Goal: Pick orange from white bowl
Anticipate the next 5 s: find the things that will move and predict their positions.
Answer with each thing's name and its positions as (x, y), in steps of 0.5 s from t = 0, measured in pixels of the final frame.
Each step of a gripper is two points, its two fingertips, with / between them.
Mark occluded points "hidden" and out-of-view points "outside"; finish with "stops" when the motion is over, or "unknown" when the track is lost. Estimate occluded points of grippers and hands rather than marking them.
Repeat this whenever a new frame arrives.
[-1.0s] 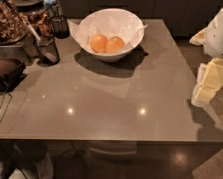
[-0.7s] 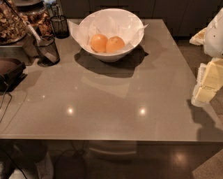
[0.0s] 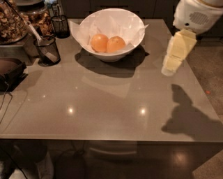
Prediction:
robot gripper: (167, 73)/(175, 23) (155, 63)/(164, 17) (142, 52)/(153, 11) (132, 44)/(144, 7) (127, 40)/(139, 6) (120, 37)/(133, 5) (111, 36)/(124, 7) (108, 39)/(120, 12) (107, 41)/(119, 15) (108, 44)/(118, 20) (107, 49)/(117, 25)

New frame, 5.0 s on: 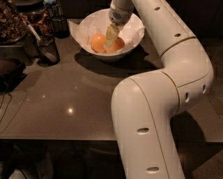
orange: (115, 45) (115, 45) (115, 45) (115, 45) (114, 45) (112, 42) (112, 36) (112, 31) (109, 28) (104, 24) (103, 25)
robot gripper: (107, 49)/(117, 25) (108, 51)/(118, 29) (110, 52)/(120, 33) (110, 52)/(118, 36) (109, 52)/(117, 38) (107, 49)/(115, 37) (108, 43)/(115, 31) (108, 38)/(115, 25) (104, 38)/(111, 23) (99, 35)/(107, 19) (98, 37)/(106, 20)

